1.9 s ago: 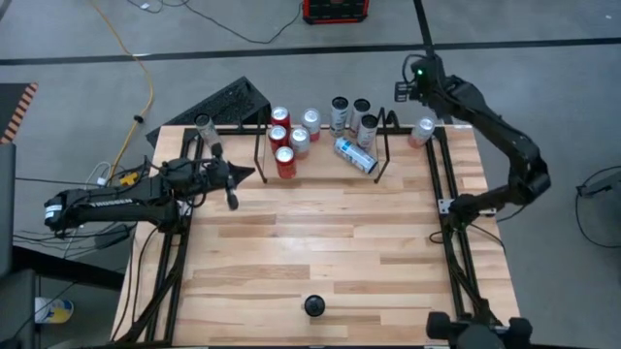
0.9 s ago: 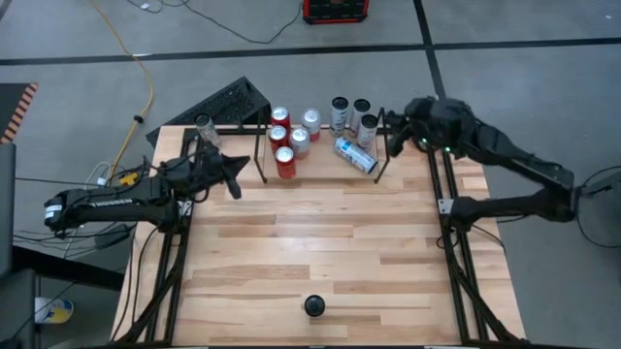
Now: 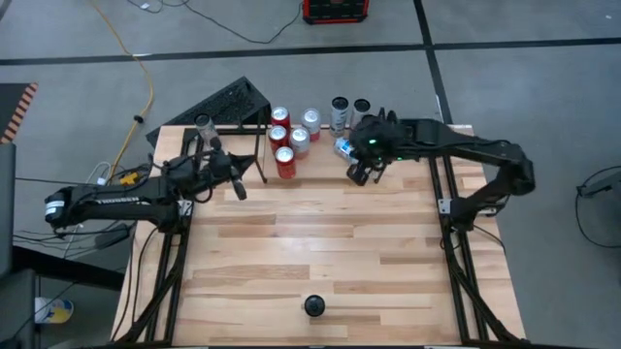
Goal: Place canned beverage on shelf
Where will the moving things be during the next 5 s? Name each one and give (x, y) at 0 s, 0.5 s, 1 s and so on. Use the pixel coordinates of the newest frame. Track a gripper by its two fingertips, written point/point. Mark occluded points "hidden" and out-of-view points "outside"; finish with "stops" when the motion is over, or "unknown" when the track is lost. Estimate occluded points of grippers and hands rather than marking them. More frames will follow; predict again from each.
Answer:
white and blue slim can: (356, 156) (356, 156) (356, 156) (356, 156) (356, 156) (356, 156) (353, 160) (347, 166) (333, 187) (319, 237) (317, 262)
robot's left gripper: (256, 154)/(256, 154) (263, 162)/(263, 162) (264, 163)/(264, 163) (264, 165)/(264, 165) (264, 163)/(264, 163) (264, 164)/(264, 164) (264, 165)/(264, 165) (264, 165)/(264, 165) (265, 166)/(265, 166) (267, 177)/(267, 177) (267, 207)/(267, 207)
robot's right gripper: (351, 154)/(351, 154) (359, 160)/(363, 155) (356, 166)/(366, 154) (357, 167)/(367, 154) (354, 159)/(365, 147) (352, 162)/(362, 150) (354, 164)/(364, 152) (349, 175)/(359, 164) (338, 192)/(347, 179) (330, 210)/(338, 195) (339, 267)/(349, 251)

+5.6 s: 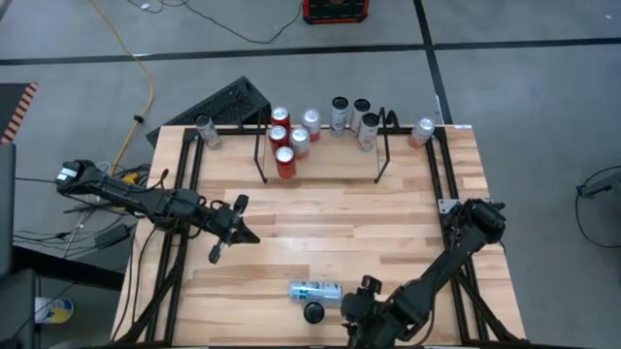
robot's left gripper: (260, 240)/(260, 240) (262, 235)/(262, 235) (263, 233)/(263, 233) stops
robot's right gripper: (341, 321)/(347, 301) (343, 315)/(347, 296) (350, 309)/(350, 289) (358, 310)/(358, 290) (359, 296)/(357, 277) (356, 303)/(353, 283) (338, 304)/(340, 285) (344, 303)/(346, 284) (341, 305)/(345, 287) (349, 305)/(355, 280) (341, 312)/(342, 285)

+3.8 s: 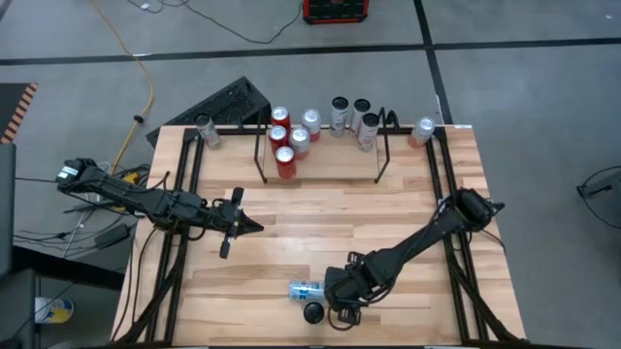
white and blue slim can: (315, 292) (315, 292) (315, 292) (314, 290) (311, 283) (328, 269) (358, 250) (368, 239) (359, 246) (366, 258) (368, 261)
robot's right gripper: (344, 303)/(347, 285) (343, 306)/(347, 287) (347, 311)/(350, 284) (333, 313)/(335, 287) (326, 300)/(330, 277) (336, 276)/(338, 261) (386, 263)/(394, 250) (372, 255)/(385, 248) (364, 253)/(379, 247) (363, 253)/(382, 246) (354, 237)/(369, 227)

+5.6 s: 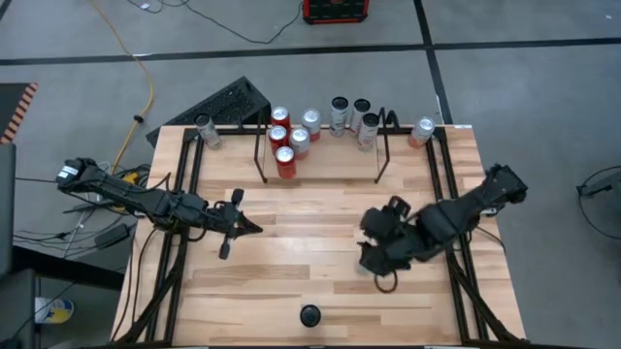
robot's left gripper: (263, 231)/(263, 231) (265, 217)/(265, 217) (264, 217)/(264, 217) (263, 204)/(263, 204) stops
robot's right gripper: (359, 238)/(370, 217) (350, 161)/(363, 146) (341, 104)/(354, 98) (333, 94)/(346, 88) (330, 104)/(342, 97) (332, 107)/(345, 99) (331, 110)/(343, 103) (329, 116)/(341, 108) stops

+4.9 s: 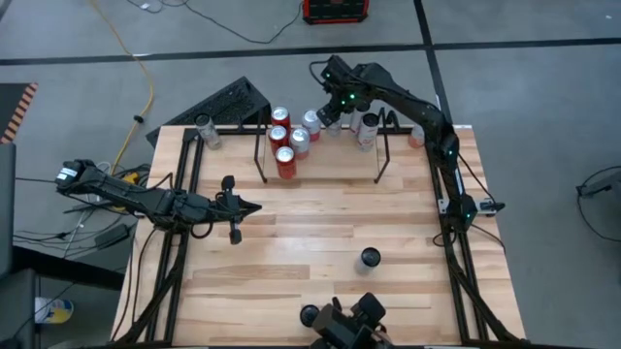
robot's left gripper: (262, 206)/(262, 206) (264, 195)/(264, 195) (264, 134)/(264, 134) (295, 85)/(295, 85) (317, 80)/(317, 80) (331, 86)/(331, 86) (334, 94)/(334, 94) (334, 97)/(334, 97) (334, 99)/(334, 99) stops

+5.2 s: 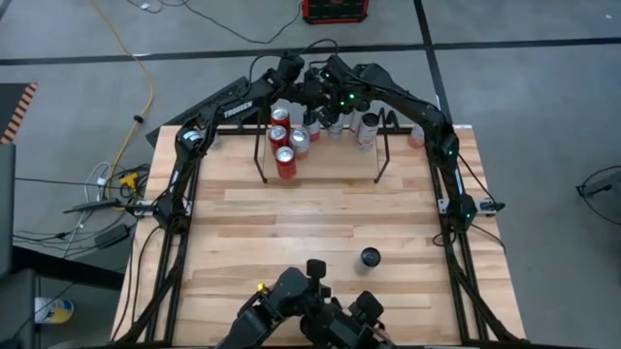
robot's left gripper: (334, 104)/(334, 104) (334, 105)/(334, 105) (334, 104)/(334, 104) (333, 106)/(333, 106) (332, 103)/(332, 103) (316, 86)/(316, 86) (297, 100)/(297, 100) (267, 126)/(267, 126) (249, 121)/(249, 121) stops
robot's right gripper: (327, 118)/(339, 109) (326, 118)/(338, 109) (331, 107)/(342, 98) (344, 110)/(356, 100) (352, 99)/(360, 93) (366, 92)/(373, 87) (356, 100)/(361, 96) (319, 129)/(322, 124) (302, 165)/(303, 164) (298, 162)/(298, 162) (292, 158)/(292, 158)

